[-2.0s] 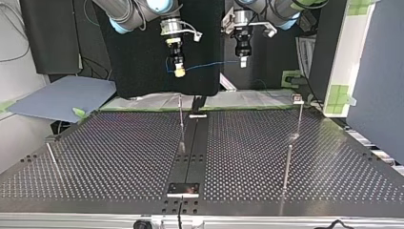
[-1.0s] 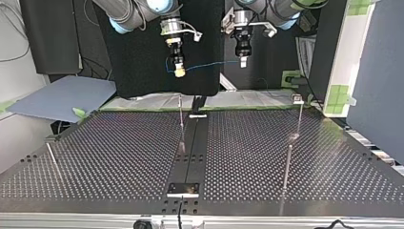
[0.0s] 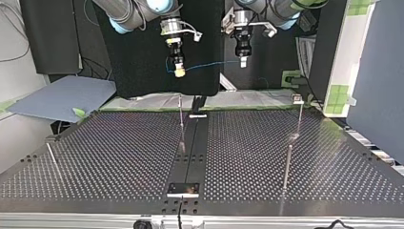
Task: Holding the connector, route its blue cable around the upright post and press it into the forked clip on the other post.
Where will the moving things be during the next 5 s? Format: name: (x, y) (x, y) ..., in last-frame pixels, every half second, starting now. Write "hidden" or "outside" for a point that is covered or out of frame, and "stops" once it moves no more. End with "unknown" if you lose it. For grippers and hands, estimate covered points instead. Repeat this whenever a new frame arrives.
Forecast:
blue cable with connector: (201, 66) (201, 66) (201, 66) (201, 67) (202, 69) (206, 79) (211, 93) (215, 107) (224, 115) (234, 122) (246, 140)
robot's left gripper: (243, 66) (243, 66) (243, 66) (245, 65) (246, 68) (254, 76) (266, 88) (276, 99) (295, 115) (302, 134) (323, 158)
robot's right gripper: (180, 73) (180, 73) (180, 73) (178, 76) (177, 74) (180, 88) (178, 106) (172, 123) (179, 129) (195, 134) (198, 151)

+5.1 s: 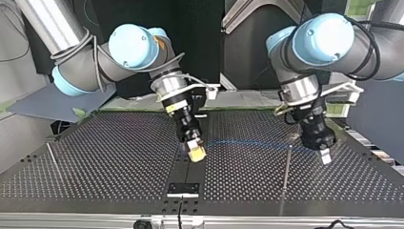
blue cable with connector: (249, 144) (255, 152) (261, 161) (257, 159) (253, 157) (250, 155) (249, 151) (248, 147) (246, 143) (245, 138) (244, 132)
robot's left gripper: (328, 162) (340, 181) (352, 201) (334, 194) (327, 183) (317, 180) (313, 175) (310, 171) (299, 168) stops
robot's right gripper: (199, 152) (201, 154) (203, 154) (199, 155) (197, 155) (197, 154) (199, 149) (204, 137) (202, 126) (198, 118) (197, 99)

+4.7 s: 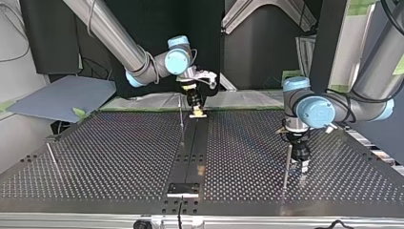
blue cable with connector: (244, 136) (243, 130) (242, 128) stops
robot's right gripper: (198, 111) (193, 95) (185, 94) stops

